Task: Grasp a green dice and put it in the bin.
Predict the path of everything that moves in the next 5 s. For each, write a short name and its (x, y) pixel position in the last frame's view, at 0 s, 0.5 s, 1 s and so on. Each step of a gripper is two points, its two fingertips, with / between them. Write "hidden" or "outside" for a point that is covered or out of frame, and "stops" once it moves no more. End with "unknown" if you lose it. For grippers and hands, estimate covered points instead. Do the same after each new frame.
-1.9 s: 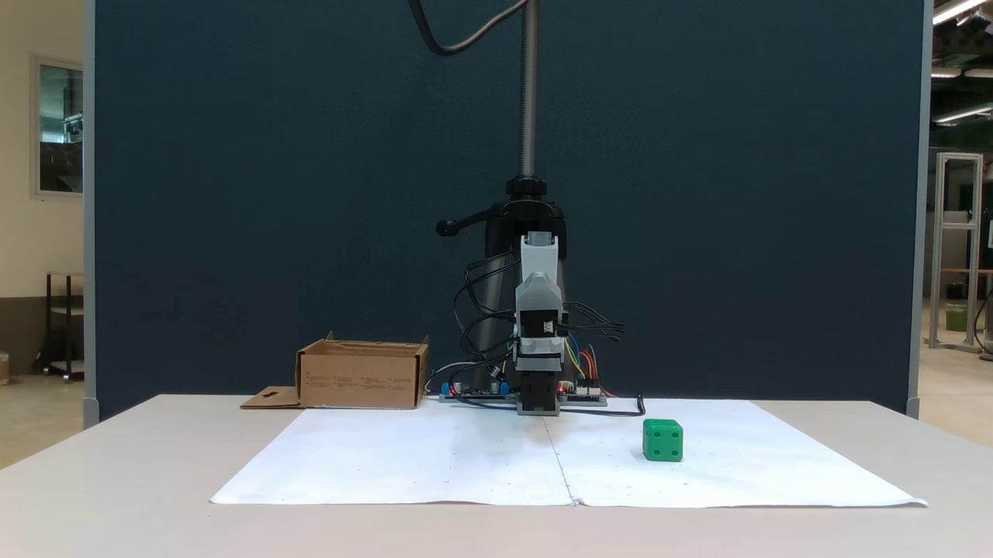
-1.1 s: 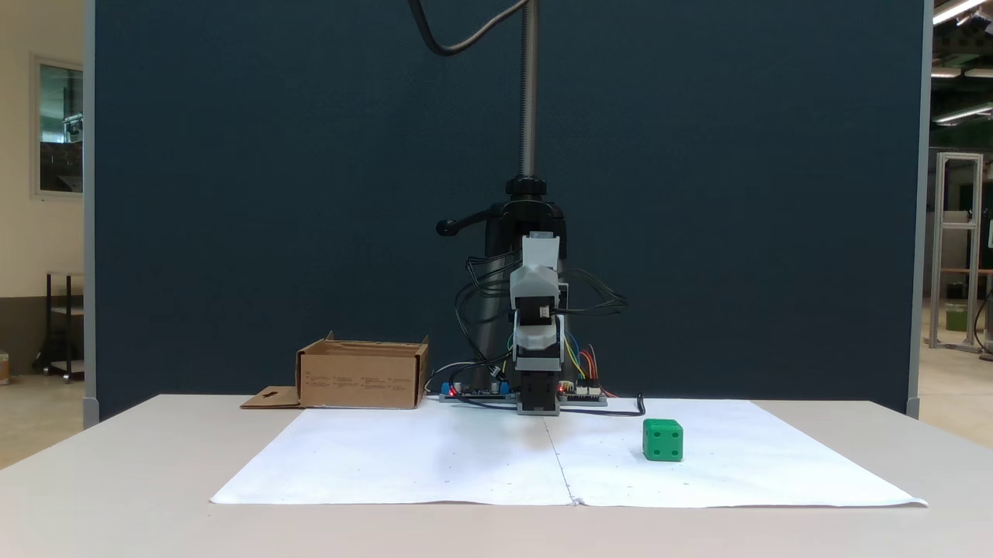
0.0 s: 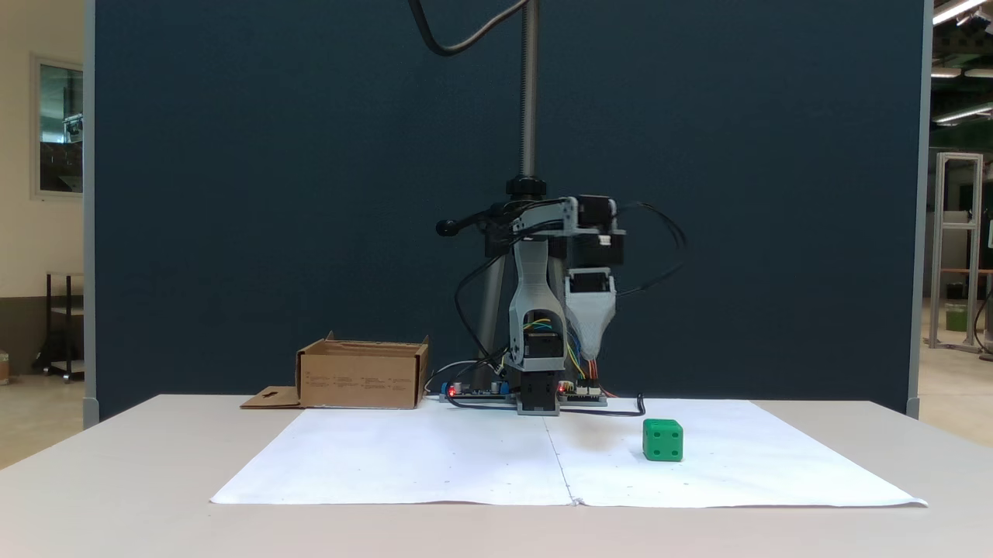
green dice: (663, 440) (663, 440) (663, 440) (663, 440) (663, 440) (663, 440) (663, 440) (663, 440) (663, 440) (663, 441) (641, 423)
gripper: (660, 329)/(621, 349) (702, 331)/(653, 348) (712, 358)/(660, 371) (723, 378)/(671, 390) (739, 393)/(685, 404) (762, 413)/(707, 425) (763, 438)/(707, 447) (758, 441)/(704, 449) (761, 440)/(707, 449) (758, 442)/(710, 450) (747, 455)/(715, 460)

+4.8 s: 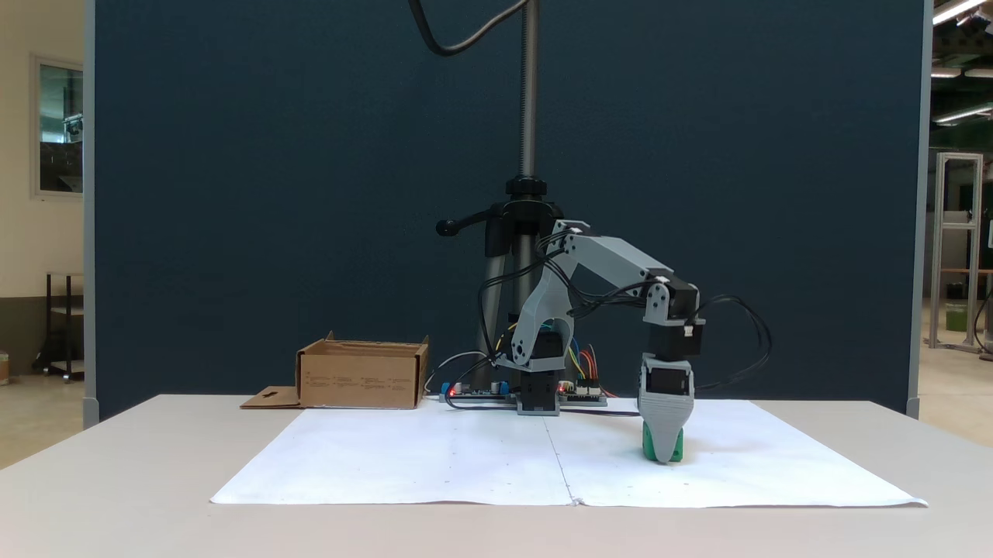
green dice: (663, 442) (608, 395) (505, 343) (393, 304) (380, 312) (379, 330) hidden hidden hidden hidden hidden
gripper: (760, 449)/(716, 457) (735, 457)/(705, 462) (513, 292)/(499, 310) (317, 265)/(332, 284) (327, 295)/(338, 309) (320, 305)/(337, 323) (310, 257)/(326, 282) (374, 197)/(391, 239) (536, 233)/(538, 282) (547, 310)/(548, 355) (548, 319)/(549, 364)

